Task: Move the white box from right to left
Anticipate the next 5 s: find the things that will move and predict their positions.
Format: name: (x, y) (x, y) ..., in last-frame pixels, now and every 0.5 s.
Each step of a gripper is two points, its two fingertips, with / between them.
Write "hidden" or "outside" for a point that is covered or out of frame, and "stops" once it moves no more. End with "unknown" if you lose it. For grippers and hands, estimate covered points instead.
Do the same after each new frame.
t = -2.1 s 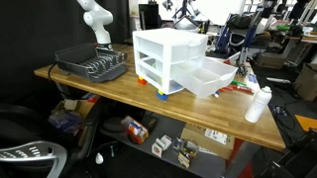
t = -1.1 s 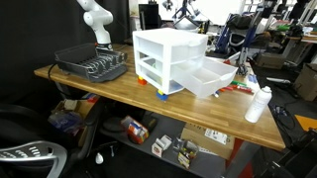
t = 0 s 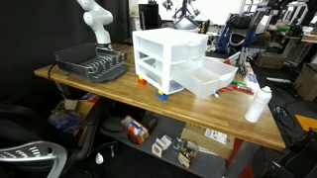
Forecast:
gripper: (302, 26)/(274, 25) (304, 38)/(273, 37) (301, 39)/(270, 36) (267, 42)/(245, 34) (253, 46)/(235, 39) (252, 46)/(234, 39) (239, 56)/(224, 48) (234, 59)/(221, 52) (231, 65)/(219, 58) (229, 70)/(217, 63) (230, 72)/(219, 65)

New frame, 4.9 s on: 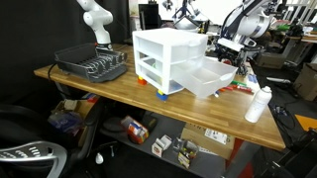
gripper: (229, 71)/(218, 65) (230, 71)/(218, 66) (229, 71)/(218, 66) (229, 71)/(218, 65) (229, 70)/(218, 64) (230, 74)/(218, 68) (230, 75)/(218, 69) (225, 73)/(218, 69) (223, 72)/(221, 71) (223, 71)/(221, 71) (227, 65)/(226, 64)

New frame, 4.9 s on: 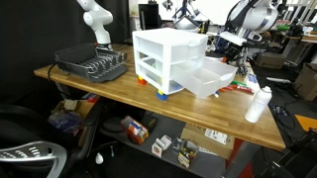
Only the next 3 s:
white box: (219, 66) (231, 63) (240, 76) (244, 87) (243, 91) stops
gripper: (226, 66)/(225, 65) (239, 61)/(237, 61) (250, 73)/(248, 72) (254, 86)/(252, 85) (253, 85)/(248, 83) (254, 74)/(243, 67) (256, 72)/(243, 64)

